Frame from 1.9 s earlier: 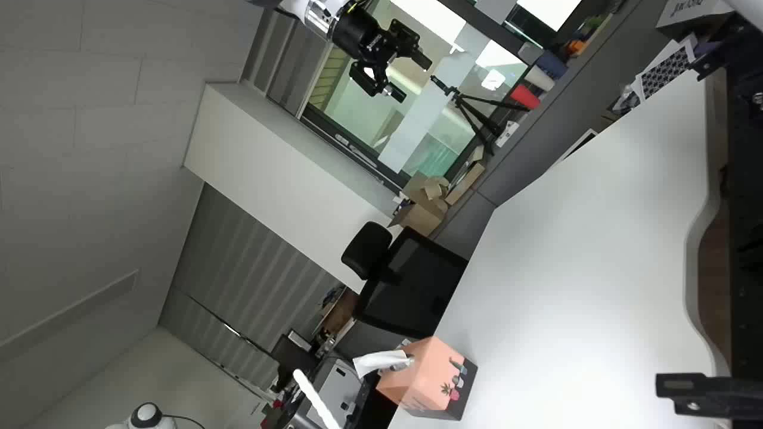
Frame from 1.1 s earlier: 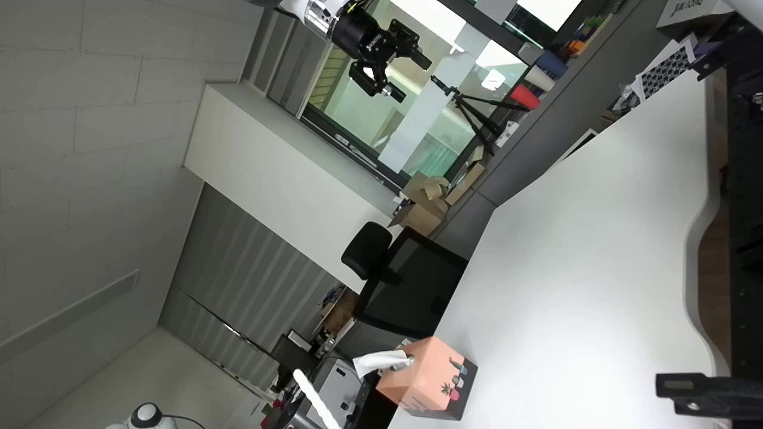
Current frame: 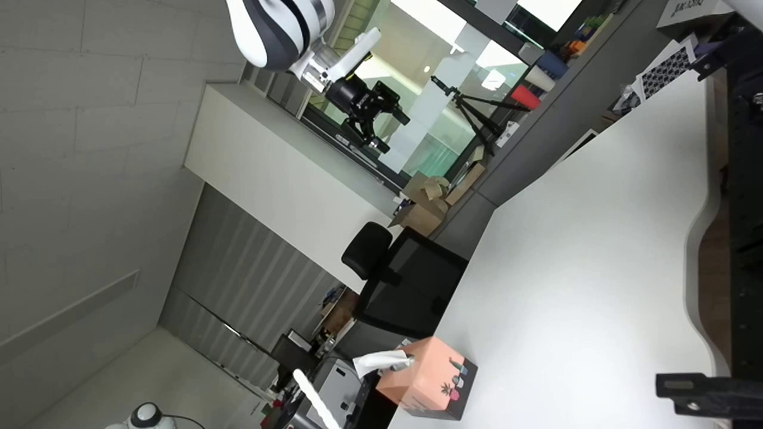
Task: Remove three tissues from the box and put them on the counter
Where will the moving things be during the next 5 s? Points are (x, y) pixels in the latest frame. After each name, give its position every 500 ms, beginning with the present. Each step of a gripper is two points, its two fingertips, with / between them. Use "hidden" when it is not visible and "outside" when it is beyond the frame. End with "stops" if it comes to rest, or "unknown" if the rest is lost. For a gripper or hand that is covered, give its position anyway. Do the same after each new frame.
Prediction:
black robot gripper: (387, 150)/(408, 122) (381, 166)/(402, 138) (381, 166)/(402, 137) (381, 174)/(401, 146) (378, 197)/(397, 170) (357, 241)/(376, 217) (342, 261)/(360, 237) (339, 265)/(356, 241) (340, 266)/(356, 242) (339, 287)/(356, 262) (336, 339)/(353, 313)

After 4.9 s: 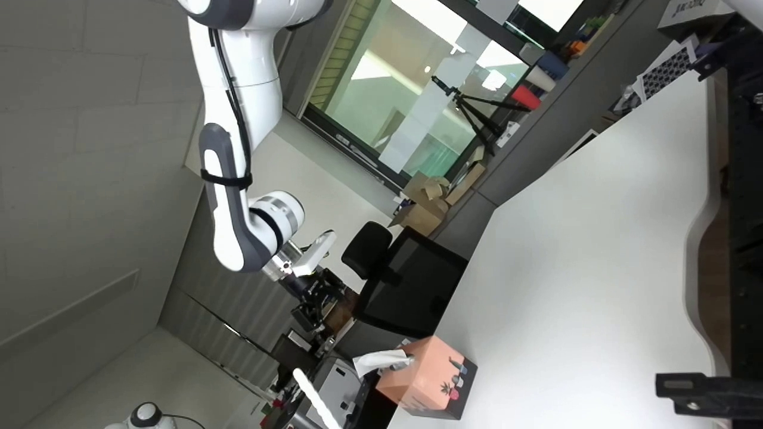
white tissue: (381, 361) (381, 361) (382, 361) (383, 361) (385, 361) (379, 359) (373, 334) (381, 302) (414, 291) (452, 276) (475, 264)
black robot gripper: (334, 335)/(352, 309) (347, 370)/(363, 343) (356, 375)/(370, 349) (365, 378)/(377, 352) (377, 367)/(380, 362) (364, 355)/(366, 351) (346, 315)/(348, 311) (354, 278)/(356, 274) (394, 263)/(397, 260) (428, 254)/(429, 250) (440, 248)/(442, 245)

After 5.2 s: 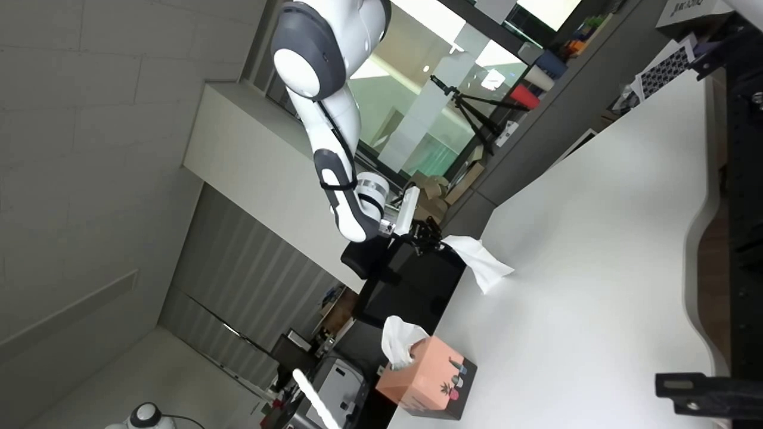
white tissue: (482, 262) (481, 263) (480, 262) (491, 269) (494, 273) stops
black robot gripper: (442, 248)/(445, 244) (442, 249)/(445, 245) (448, 250)/(450, 247) (488, 253)/(490, 251) (501, 263)/(508, 254) (474, 264)/(487, 247) (437, 263)/(455, 236) (419, 275)/(439, 246) (408, 292)/(428, 264) (398, 309)/(417, 281) (380, 297)/(403, 286)

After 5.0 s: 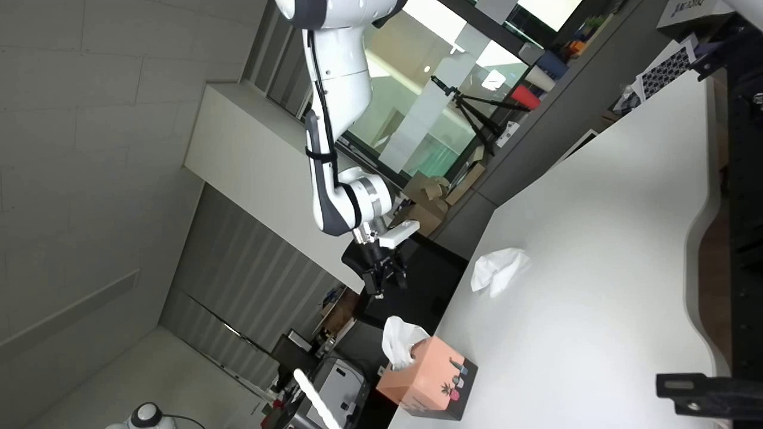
white tissue: (402, 340) (402, 340) (402, 340) (402, 340) (402, 340) (402, 340) (401, 340) (399, 340) (398, 337) (398, 324) (410, 301)
black robot gripper: (380, 297)/(403, 286) (395, 297)/(416, 285) (391, 300)/(412, 292) (386, 304)/(406, 299) (380, 307)/(401, 306) (383, 321)/(398, 317) (387, 333)/(396, 325) (388, 335)/(392, 332) (385, 330)/(389, 327) (384, 309)/(388, 307) (396, 282)/(400, 280)

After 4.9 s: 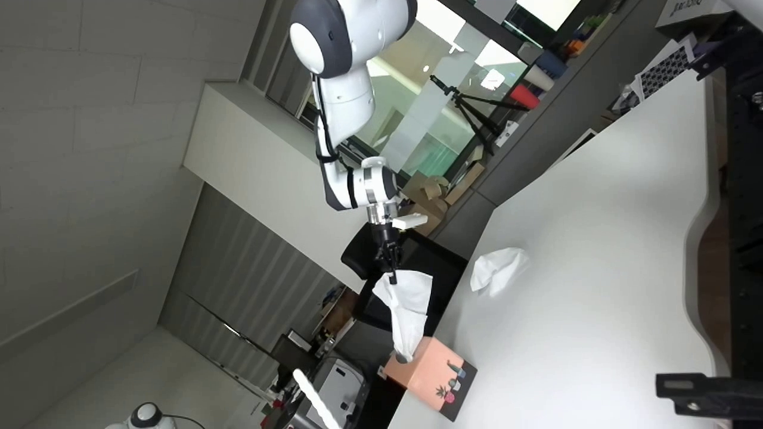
white tissue: (404, 304) (444, 287) (473, 285) (477, 284) (466, 279) (461, 287) (463, 288) stops
black robot gripper: (392, 284)/(396, 282) (423, 270)/(427, 268) (455, 268)/(459, 266) (464, 269)/(469, 266) (418, 266)/(443, 251) (390, 269)/(417, 252) (391, 288)/(418, 273) (392, 307)/(418, 294) (395, 322)/(419, 310) (401, 322)/(408, 318) (403, 316)/(406, 313)

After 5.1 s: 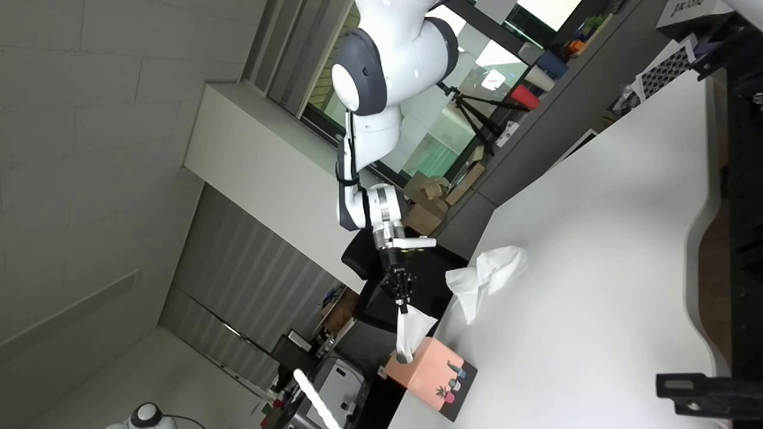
orange tissue box: (432, 378) (435, 352) (440, 329) (445, 312) (449, 297) stops
white tissue: (467, 290) (467, 289) (472, 281) (479, 270) (485, 260) stops
white tissue: (412, 330) (417, 304) (413, 281) (405, 262) (401, 242) (425, 216) (463, 208) (484, 232) (503, 248) (507, 247) (510, 246)
black robot gripper: (403, 313)/(407, 311) (405, 281)/(409, 280) (399, 258)/(402, 257) (387, 241)/(390, 240) (379, 222)/(383, 221) (403, 196)/(406, 194) (441, 192)/(445, 190) (462, 224)/(465, 221) (488, 253)/(491, 250) (460, 244)/(471, 236) (433, 236)/(451, 221)

